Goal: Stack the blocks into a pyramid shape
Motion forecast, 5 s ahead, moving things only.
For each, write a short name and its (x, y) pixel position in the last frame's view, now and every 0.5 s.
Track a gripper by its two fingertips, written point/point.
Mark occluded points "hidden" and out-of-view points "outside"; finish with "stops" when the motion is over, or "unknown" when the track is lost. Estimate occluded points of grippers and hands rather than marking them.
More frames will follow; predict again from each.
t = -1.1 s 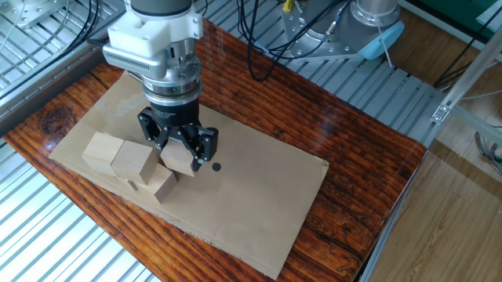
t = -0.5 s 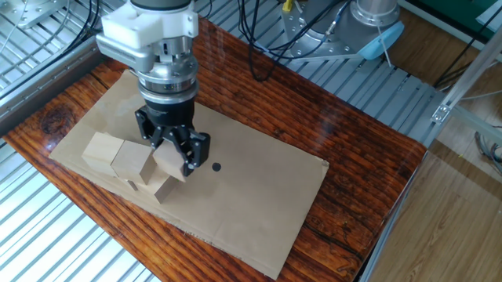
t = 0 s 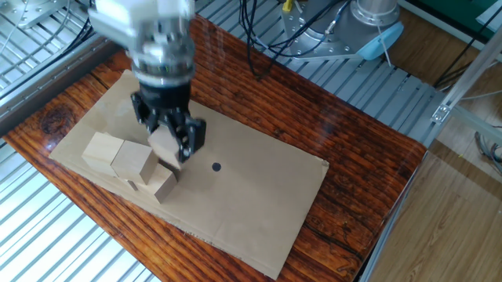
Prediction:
light wooden cube: (169, 146) (150, 118) (133, 120) (116, 123) (106, 129) (106, 136) (107, 139) (107, 141) stops
gripper: (170, 156)/(170, 156) (156, 128)/(156, 128) (136, 124)/(135, 124) (117, 130)/(116, 130) (109, 137)/(108, 137) (108, 144)/(108, 144) (109, 149)/(109, 149) (112, 152)/(109, 150) (113, 152)/(103, 149) stops

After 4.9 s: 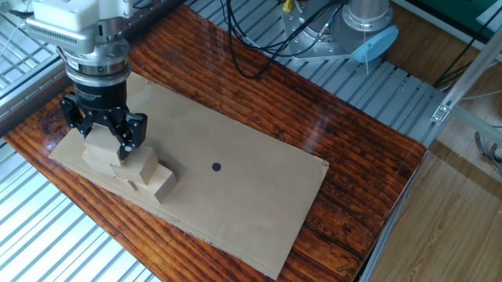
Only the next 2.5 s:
gripper: (114, 154)/(103, 151) (120, 159)/(100, 152) (126, 159)/(92, 148) (124, 158)/(88, 146) (127, 152)/(86, 140) (128, 138)/(85, 127)

